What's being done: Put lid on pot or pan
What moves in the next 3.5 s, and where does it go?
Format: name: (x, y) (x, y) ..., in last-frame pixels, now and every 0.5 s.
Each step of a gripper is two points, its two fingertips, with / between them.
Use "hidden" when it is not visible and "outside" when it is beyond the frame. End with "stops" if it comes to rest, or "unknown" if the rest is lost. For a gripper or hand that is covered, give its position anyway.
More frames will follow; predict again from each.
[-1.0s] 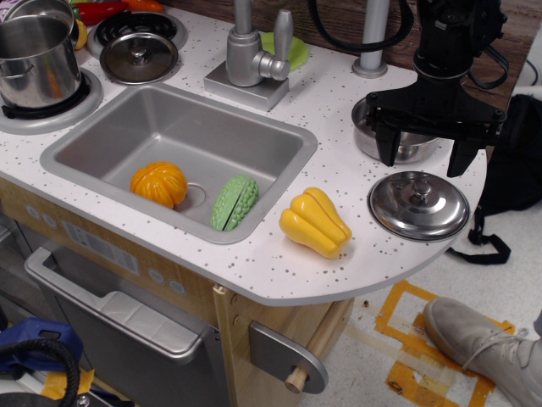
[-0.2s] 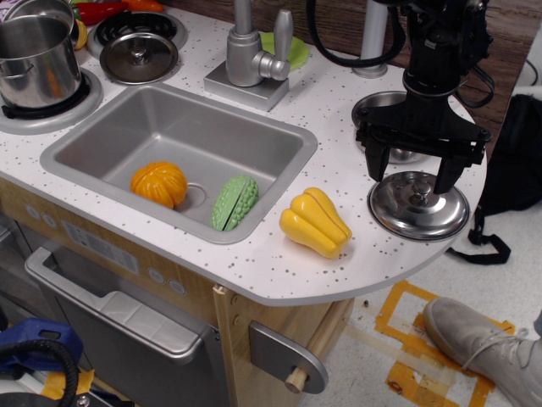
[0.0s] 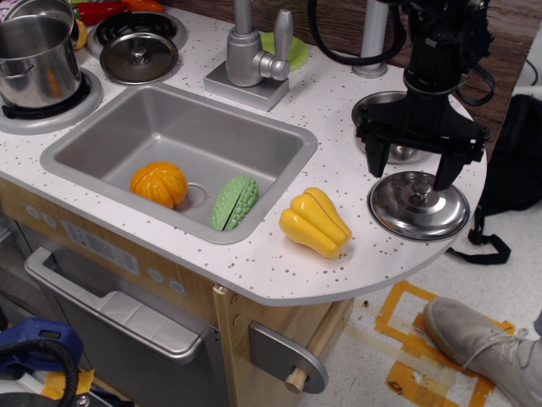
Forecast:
shiny steel lid: (418, 205) (418, 205) (418, 205) (417, 205) (399, 192) (390, 150) (396, 101) (399, 113)
black robot gripper: (376, 177)/(440, 190) (383, 178)/(445, 191) (390, 187)/(449, 198) (405, 196)/(431, 201) (388, 183)/(414, 187) (380, 139)/(406, 145) (387, 88)/(412, 93) (389, 101)/(411, 106)

